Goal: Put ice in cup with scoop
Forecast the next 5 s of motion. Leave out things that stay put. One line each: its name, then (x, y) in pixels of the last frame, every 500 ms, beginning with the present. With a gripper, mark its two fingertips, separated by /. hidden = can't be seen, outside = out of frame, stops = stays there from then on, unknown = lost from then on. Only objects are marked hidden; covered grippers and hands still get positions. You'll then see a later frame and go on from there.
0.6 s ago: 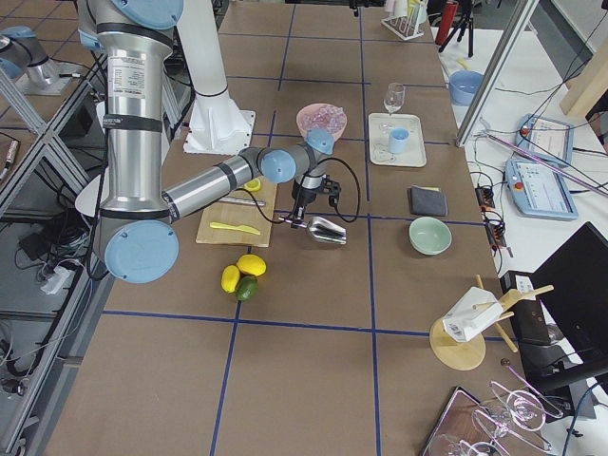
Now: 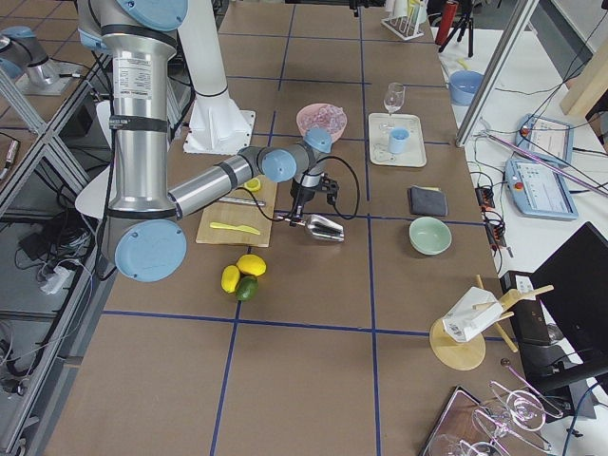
robot's left gripper: (366, 9)/(356, 17) (366, 9)/(357, 17) (365, 9)/(355, 17) outside/(352, 9) outside outside stops
robot's right gripper: (293, 221)/(292, 225) (294, 215)/(293, 227) (316, 207)/(314, 227) (331, 223)/(335, 247) (335, 256)/(343, 286) (338, 264)/(345, 296) (334, 268)/(340, 301) (331, 268)/(335, 301) (329, 271)/(332, 304) (329, 279)/(330, 313) (330, 280)/(331, 314)

